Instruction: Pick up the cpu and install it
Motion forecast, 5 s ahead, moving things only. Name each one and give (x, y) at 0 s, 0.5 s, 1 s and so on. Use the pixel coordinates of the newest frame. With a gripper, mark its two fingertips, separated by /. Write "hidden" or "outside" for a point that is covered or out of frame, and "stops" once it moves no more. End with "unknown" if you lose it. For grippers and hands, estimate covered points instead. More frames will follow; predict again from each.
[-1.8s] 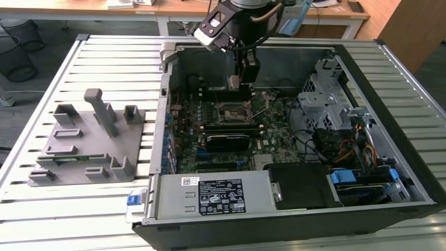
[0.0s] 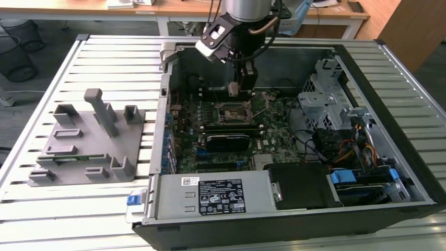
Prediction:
silver square CPU: (238, 89) (238, 90) (238, 91) (238, 92) (237, 93) (237, 94) (237, 95) (237, 96) (237, 97) stops
gripper: (242, 100)/(238, 87) (241, 101)/(238, 88) (241, 103)/(238, 90) (241, 104)/(238, 91) (241, 105)/(237, 92) (240, 106)/(237, 93) (240, 106)/(237, 93) (240, 107)/(237, 95) (239, 109)/(236, 96) stops

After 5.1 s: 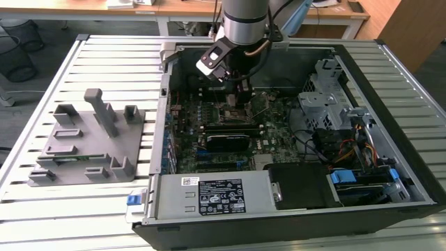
silver square CPU: (236, 100) (236, 101) (236, 103) (236, 105) (236, 106) (235, 107) stops
gripper: (239, 112)/(236, 99) (238, 113)/(236, 101) (238, 115)/(236, 102) (238, 116)/(235, 104) (238, 117)/(235, 105) (238, 119)/(235, 106) stops

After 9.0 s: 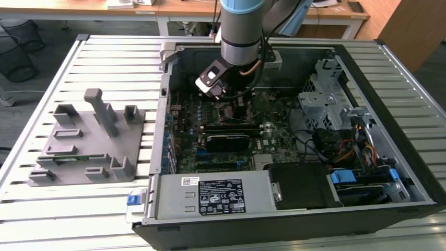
gripper: (236, 123)/(233, 111) (236, 123)/(234, 111) (236, 124)/(233, 111) (236, 124)/(233, 110) (236, 123)/(234, 109) (236, 120)/(234, 109) (236, 116)/(235, 111) (235, 112)/(235, 111) stops

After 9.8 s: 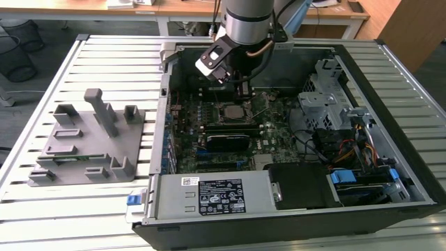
gripper: (238, 107)/(238, 106) (240, 107)/(240, 106) (241, 105)/(241, 104) (242, 104)/(242, 104) (246, 104)/(246, 104) (247, 104)/(247, 104) (249, 104)/(249, 104) (249, 103)/(249, 103) (252, 103)/(252, 102) (252, 101)/(252, 101) (255, 101)/(255, 101)

